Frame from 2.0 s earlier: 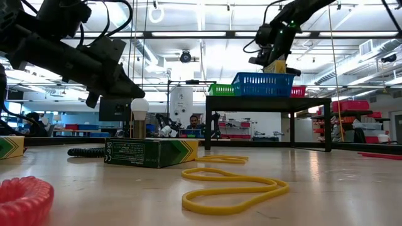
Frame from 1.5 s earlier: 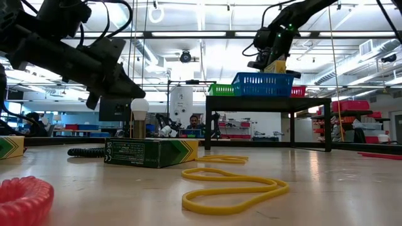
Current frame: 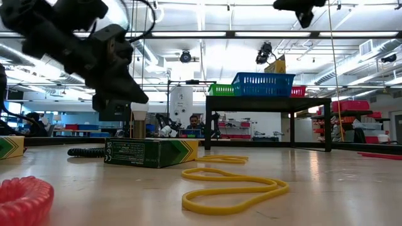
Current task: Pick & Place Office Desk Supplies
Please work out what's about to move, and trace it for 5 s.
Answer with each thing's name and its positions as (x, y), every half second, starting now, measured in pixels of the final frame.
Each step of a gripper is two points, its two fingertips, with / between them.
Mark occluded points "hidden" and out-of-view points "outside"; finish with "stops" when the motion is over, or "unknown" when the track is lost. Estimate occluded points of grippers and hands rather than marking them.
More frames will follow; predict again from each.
yellow and green crayon box: (5, 148) (5, 148) (5, 148) (5, 148) (5, 148) (5, 148) (37, 143) (69, 138) (132, 138) (162, 144) (165, 148)
robot's left gripper: (147, 102)/(148, 101) (119, 96)/(119, 95) (69, 92)/(69, 92) (8, 90)/(7, 89) (2, 137)/outside outside (7, 117)/(6, 117) (77, 121)/(77, 121) (150, 124)/(150, 124) (193, 122)/(188, 124) (162, 103)/(163, 103)
robot's right gripper: (273, 5)/(273, 7) (286, 23)/(286, 24) (289, 36)/(289, 37) (284, 36)/(284, 36) (278, 27)/(278, 28) (277, 28)/(277, 29) (278, 29)/(278, 29) (278, 29)/(278, 30) (278, 29)/(278, 30) (280, 30)/(280, 31) (282, 32)/(281, 33)

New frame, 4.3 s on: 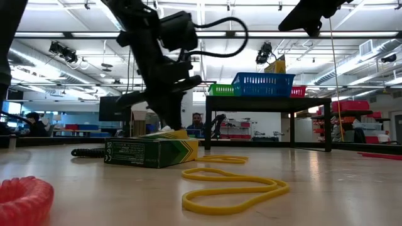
yellow and green crayon box: (160, 142) (165, 148) (165, 148) (175, 149) (191, 149) (206, 149) (212, 149) stops
robot's left gripper: (179, 129)/(178, 130) (191, 101)/(190, 100) (114, 123)/(115, 123) (150, 142)/(151, 142) (172, 141)/(172, 140) (182, 136)/(183, 135) (180, 94)/(180, 94) (166, 91)/(166, 91) (164, 87)/(164, 87) stops
robot's right gripper: (279, 29)/(279, 30) (281, 31)/(280, 31) (283, 33)/(283, 34) (282, 35)/(283, 36) (293, 62)/(293, 63) (254, 100)/(261, 109) (226, 122)/(240, 130) (220, 139)/(232, 145) (220, 137)/(235, 144) (224, 133)/(240, 139) (220, 141)/(236, 146)

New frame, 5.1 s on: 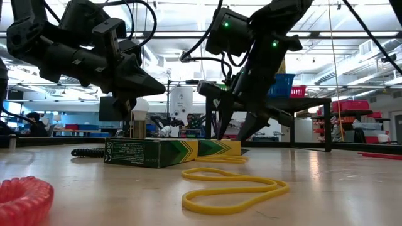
yellow and green crayon box: (212, 149) (210, 149) (240, 129) (275, 111) (285, 114) (283, 125) (280, 128) (278, 128) stops
robot's left gripper: (164, 91)/(164, 90) (163, 92)/(163, 91) (166, 92)/(166, 91) (166, 94)/(166, 93) (164, 101)/(164, 101) (160, 111)/(160, 110) stops
robot's right gripper: (220, 143)/(236, 148) (225, 145)/(229, 146) (247, 116)/(247, 116) (283, 91)/(283, 91) (294, 92)/(294, 92) (281, 104)/(281, 104) (275, 107)/(275, 106) (270, 108)/(272, 103) (268, 108)/(271, 100) (268, 109)/(273, 98) (235, 70)/(239, 68)

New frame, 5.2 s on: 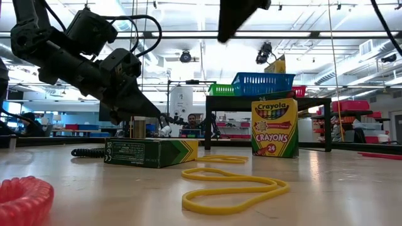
yellow and green crayon box: (275, 127) (275, 127) (275, 127) (275, 127) (276, 127) (278, 124) (276, 92) (259, 25) (263, 58) (259, 72) (260, 73)
robot's left gripper: (159, 115)/(159, 114) (163, 108)/(163, 107) (163, 109)/(163, 108) (162, 111)/(162, 110) (161, 113)/(161, 112) (160, 113)/(161, 113) (161, 113)/(161, 112) (161, 112)/(162, 111) stops
robot's right gripper: (223, 46)/(223, 46) (235, 22)/(235, 22) (289, 61)/(292, 66) (271, 83)/(282, 93) (269, 106)/(278, 111) (275, 113)/(284, 116) (275, 81)/(282, 85) (259, 16)/(266, 20) (260, 54)/(267, 56) (257, 68)/(264, 69) (258, 69)/(265, 69)

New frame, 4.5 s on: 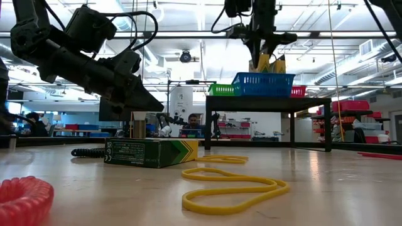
robot's right gripper: (257, 68)/(264, 69) (258, 69)/(265, 69) (258, 69)/(265, 69) (258, 69)/(265, 70) (257, 69)/(266, 70) (257, 69)/(267, 70) (257, 69)/(268, 69) (253, 68)/(272, 70) (251, 68)/(270, 69) (246, 67)/(265, 69) (252, 52)/(275, 55)

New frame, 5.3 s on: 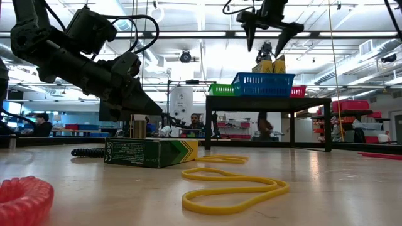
robot's right gripper: (250, 53)/(276, 58) (252, 65)/(279, 67) (251, 73)/(275, 75) (253, 74)/(273, 75) (255, 71)/(272, 72) (259, 67)/(274, 69) (259, 66)/(274, 69) (260, 67)/(275, 69) (259, 65)/(274, 68) (259, 65)/(274, 68) (266, 73)/(280, 75)

